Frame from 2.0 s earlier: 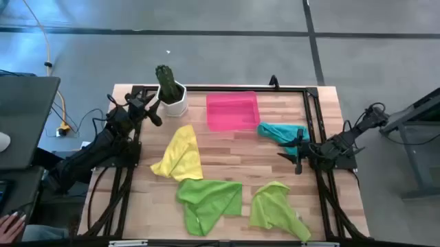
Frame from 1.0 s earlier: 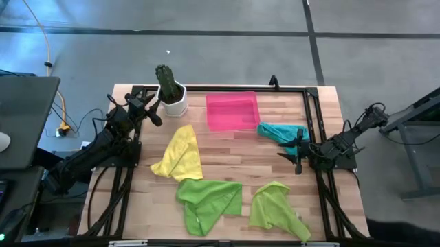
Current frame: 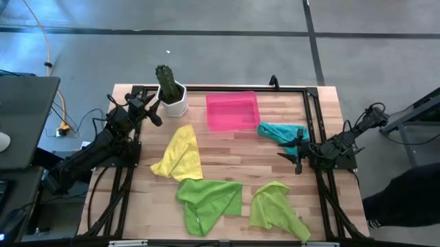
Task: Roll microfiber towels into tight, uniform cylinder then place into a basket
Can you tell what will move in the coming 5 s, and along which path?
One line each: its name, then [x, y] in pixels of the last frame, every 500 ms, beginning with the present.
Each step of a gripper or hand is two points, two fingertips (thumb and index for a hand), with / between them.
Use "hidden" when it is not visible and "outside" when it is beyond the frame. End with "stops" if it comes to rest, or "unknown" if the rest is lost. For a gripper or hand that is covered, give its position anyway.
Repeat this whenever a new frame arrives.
robot's right gripper: [276, 153]/[277, 146] [276, 153]/[277, 146] [276, 153]/[277, 146] [276, 153]/[277, 146] [276, 153]/[277, 145] [275, 140]/[277, 133] [280, 119]/[285, 115] [294, 104]/[300, 102] [298, 102]/[305, 100] [294, 103]/[300, 102] [285, 108]/[289, 108]

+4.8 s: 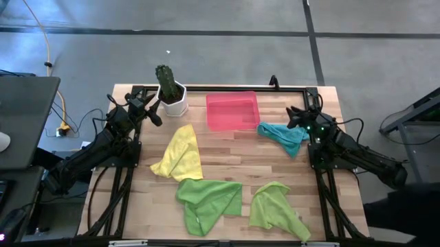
hand on the right: outside outside outside outside [386, 126]/[380, 125] [386, 89]/[378, 90] [386, 42]/[376, 46] outside outside outside outside
robot's left gripper: [157, 95]/[162, 99] [157, 94]/[161, 98] [154, 91]/[157, 97] [156, 86]/[158, 92] [189, 103]/[190, 110] [203, 137]/[202, 145] [206, 153]/[206, 161] [208, 167]/[209, 173] [210, 169]/[211, 175] [193, 153]/[195, 158] [185, 153]/[188, 158]
robot's right gripper: [286, 108]/[290, 107] [281, 112]/[284, 110] [283, 110]/[284, 106] [290, 102]/[290, 98] [268, 104]/[269, 99] [253, 142]/[251, 135] [247, 170]/[246, 163] [259, 200]/[258, 194] [269, 213]/[269, 207] [267, 211]/[267, 205] [268, 211]/[267, 204]

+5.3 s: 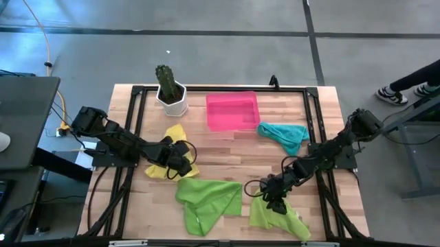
yellow towel: [173, 156] [151, 156] stops
green towel: [208, 203] [208, 203] [208, 203] [208, 203] [208, 203] [208, 203] [208, 203] [209, 204] [212, 194] [217, 179] [219, 176]
lime green towel: [276, 211] [276, 211] [276, 211] [276, 211] [285, 210] [297, 206] [299, 201] [300, 196] stops
robot's left gripper: [178, 152]/[182, 157] [151, 147]/[156, 151] [177, 145]/[181, 150] [204, 176]/[205, 183] [205, 184]/[206, 192] [208, 177]/[209, 184] [207, 182]/[208, 188] [208, 200]/[208, 207] [208, 196]/[208, 203] [216, 172]/[217, 178] [221, 176]/[221, 183]
robot's right gripper: [266, 208]/[266, 202] [262, 202]/[262, 196] [256, 200]/[255, 195] [253, 209]/[251, 203] [270, 213]/[270, 207] [297, 197]/[299, 190] [285, 184]/[287, 177] [252, 180]/[254, 173] [235, 189]/[235, 182] [235, 188]/[236, 180] [242, 180]/[243, 173]

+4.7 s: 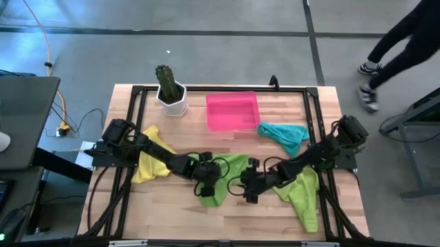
hand on the right: outside [404, 31]/[397, 31] [399, 56]/[393, 55] [393, 82]/[388, 80] outside outside outside outside outside outside outside
robot's left gripper: [218, 172]/[218, 179] [217, 176]/[219, 182] [210, 178]/[212, 183] [211, 177]/[213, 183] [212, 183]/[214, 189] [216, 187]/[218, 193] [217, 190]/[217, 190] [210, 192]/[210, 192] [198, 183]/[198, 183] [193, 179]/[193, 179] [192, 179]/[192, 179]
robot's right gripper: [237, 184]/[238, 177] [242, 176]/[244, 169] [241, 171]/[243, 164] [241, 170]/[244, 164] [241, 170]/[244, 164] [241, 170]/[244, 164] [241, 170]/[244, 163] [240, 168]/[242, 161] [239, 168]/[242, 160] [244, 173]/[249, 164] [243, 173]/[247, 165]

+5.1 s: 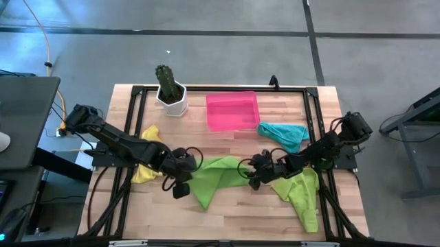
green towel: [217, 178] [216, 177] [216, 177] [216, 177] [218, 152] [226, 150] [226, 153] [226, 156] [226, 159] [226, 160] [226, 151]
robot's left gripper: [193, 177]/[193, 177] [195, 172]/[195, 173] [194, 172]/[194, 172] [194, 167]/[194, 167] [195, 133]/[195, 133] [198, 145]/[198, 145] [192, 120]/[192, 120] [195, 125]/[195, 125] [195, 171]/[195, 171] [195, 174]/[195, 174] [191, 148]/[191, 148]
robot's right gripper: [243, 173]/[247, 165] [239, 174]/[243, 167] [241, 176]/[243, 172] [242, 175]/[242, 175] [251, 148]/[251, 148] [252, 153]/[252, 153] [255, 131]/[255, 131] [254, 134]/[254, 134] [261, 171]/[261, 171] [264, 166]/[264, 166] [266, 140]/[266, 140]

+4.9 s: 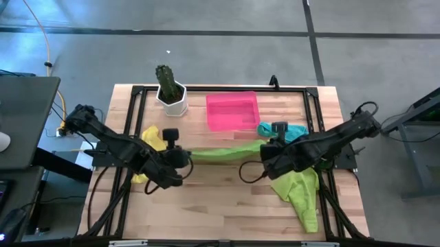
green towel: [226, 152] [224, 148] [224, 129] [225, 149] [226, 164] [228, 173] [230, 167] stops
robot's left gripper: [191, 151]/[191, 151] [188, 134]/[188, 134] [185, 118]/[185, 118] [183, 164]/[183, 164] [188, 192]/[188, 192] [194, 183]/[194, 183] [198, 160]/[198, 160] [195, 152]/[195, 152] [199, 151]/[199, 151] stops
robot's right gripper: [267, 142]/[267, 142] [266, 128]/[266, 128] [267, 108]/[267, 108] [259, 161]/[259, 161] [255, 194]/[255, 194] [258, 184]/[258, 184] [261, 164]/[261, 164] [260, 158]/[260, 158] [260, 156]/[260, 156] [260, 155]/[260, 154] [265, 149]/[264, 145]

